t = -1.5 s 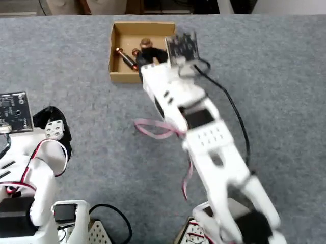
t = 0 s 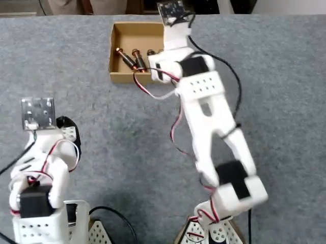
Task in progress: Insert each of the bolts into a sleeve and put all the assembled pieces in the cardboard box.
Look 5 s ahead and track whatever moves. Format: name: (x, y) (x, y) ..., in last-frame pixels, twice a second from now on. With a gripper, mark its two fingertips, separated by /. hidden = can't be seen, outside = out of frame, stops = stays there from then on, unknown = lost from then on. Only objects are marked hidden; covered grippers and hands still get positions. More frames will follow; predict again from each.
left gripper: (57, 121)/(64, 118) (66, 132)/(72, 129) (72, 141)/(78, 138) (76, 169)/(83, 168) (77, 176)/(84, 175) stops
right gripper: (163, 63)/(176, 60) (178, 101)/(189, 100) (190, 137)/(199, 136) (190, 148)/(198, 147) (190, 153)/(197, 153) stops

